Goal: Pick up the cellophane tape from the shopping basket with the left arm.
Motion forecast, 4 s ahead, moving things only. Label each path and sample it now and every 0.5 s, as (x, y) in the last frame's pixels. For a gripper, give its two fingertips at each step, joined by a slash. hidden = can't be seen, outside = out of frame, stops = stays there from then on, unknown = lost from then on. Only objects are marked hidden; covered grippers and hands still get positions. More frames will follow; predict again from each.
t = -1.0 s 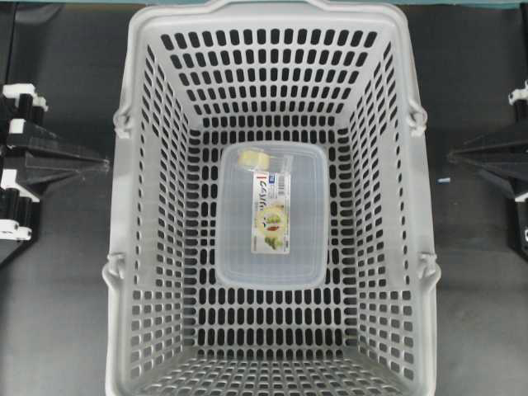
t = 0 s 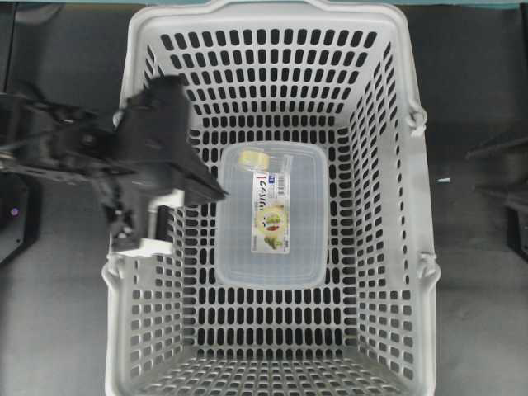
yellowish cellophane tape roll: (271, 220) (271, 220) (271, 220) (271, 220) (271, 220) (272, 212) (271, 193) stops
robot's left gripper: (222, 190)/(221, 197) (250, 187)/(248, 223) (271, 190)/(267, 249) (273, 192)/(268, 249) (277, 199)/(273, 248) (276, 200)/(273, 235) (272, 170)/(269, 212) (274, 170)/(271, 213) (279, 171)/(275, 214)
robot's right gripper: (492, 196)/(484, 149) (495, 209)/(483, 136) (496, 209)/(484, 136) (492, 211)/(481, 139) stops

